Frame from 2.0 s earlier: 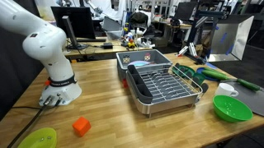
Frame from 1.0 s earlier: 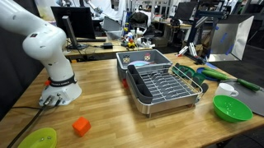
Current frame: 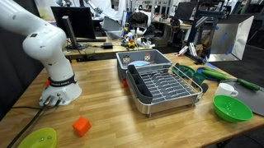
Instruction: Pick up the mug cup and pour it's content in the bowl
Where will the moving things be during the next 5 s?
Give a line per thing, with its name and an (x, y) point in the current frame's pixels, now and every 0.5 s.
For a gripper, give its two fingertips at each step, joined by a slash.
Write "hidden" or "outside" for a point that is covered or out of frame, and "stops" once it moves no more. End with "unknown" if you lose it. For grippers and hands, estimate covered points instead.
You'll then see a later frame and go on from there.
gripper: outside outside/(257, 67) outside/(256, 67) outside/(250, 68) (259, 85)/(240, 74) (255, 84)/(237, 72) (253, 89)/(239, 76) (251, 95)/(241, 83) (250, 94)/(240, 82) (246, 97)/(238, 86) (242, 98)/(236, 89)

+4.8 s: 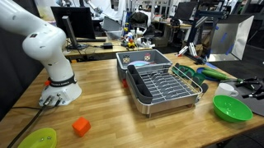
white mug: (225, 91) (225, 91) (225, 91) (225, 91) (223, 90) (225, 89) (230, 88) (238, 91) (243, 95) (246, 95) (248, 93)
gripper: (244, 98)/(237, 88) (240, 97)/(234, 88) (237, 98)/(232, 89) (233, 97)/(230, 91) (231, 94)/(230, 93) (233, 93)/(232, 92) (239, 90)/(238, 89) (248, 91)/(247, 89) (254, 95)/(253, 94) (257, 92)/(256, 91) (259, 92)/(257, 90)

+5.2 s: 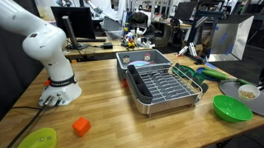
white mug: (249, 93) (247, 91) (246, 90) (245, 91) (242, 89) (240, 80) (243, 79) (248, 84) (252, 88) (256, 92) (262, 95)
gripper: (259, 90)/(258, 89) (256, 87)/(254, 85) (256, 87)/(254, 86) (256, 85)/(254, 84) (249, 86)/(247, 85) (249, 73)/(247, 72) (252, 73)/(250, 72) (257, 80)/(254, 79) (257, 80)/(255, 79) outside/(262, 84) outside

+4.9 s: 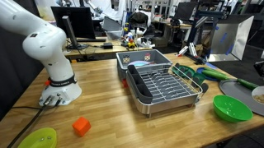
white mug: (262, 95) (260, 96) (258, 96) (256, 97) (255, 98) (254, 99) (255, 99) (256, 98) (255, 96) (252, 92) (250, 91)
gripper: outside outside/(262, 84) (262, 85)/(259, 85) (258, 85)/(256, 85) (256, 88)/(253, 88) (254, 90)/(251, 90) (254, 89)/(252, 89) (255, 87)/(252, 88) (253, 85)/(250, 86) (249, 83)/(247, 83) (246, 83)/(244, 83)

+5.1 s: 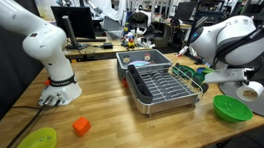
white mug: (250, 91) (249, 92) (249, 92) (250, 93) (251, 91) (252, 89) (250, 88) (241, 90) (239, 92) (243, 93) (248, 93)
gripper: (246, 83)/(243, 83) (245, 83)/(243, 84) (245, 84)/(242, 84) (245, 85)/(243, 85) (244, 86)/(241, 86) (246, 83)/(244, 83) (245, 82)/(243, 82) (234, 84)/(233, 84) (237, 85)/(235, 85) (245, 85)/(243, 85) (253, 86)/(251, 85)

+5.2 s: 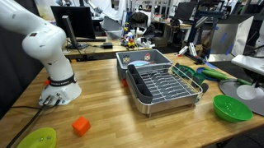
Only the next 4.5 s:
white mug: (250, 92) (250, 92) (247, 89) (244, 85) (235, 80) (222, 76) (210, 83) (210, 83) (211, 85) (212, 87)
gripper: (256, 86)/(253, 85) (255, 86)/(253, 85) (255, 86)/(253, 85) (254, 83)/(252, 82) (245, 74)/(244, 73) (231, 74)/(230, 73) (218, 81)/(218, 80) (218, 81)/(217, 80) (222, 89)/(221, 86) (230, 93)/(227, 85)

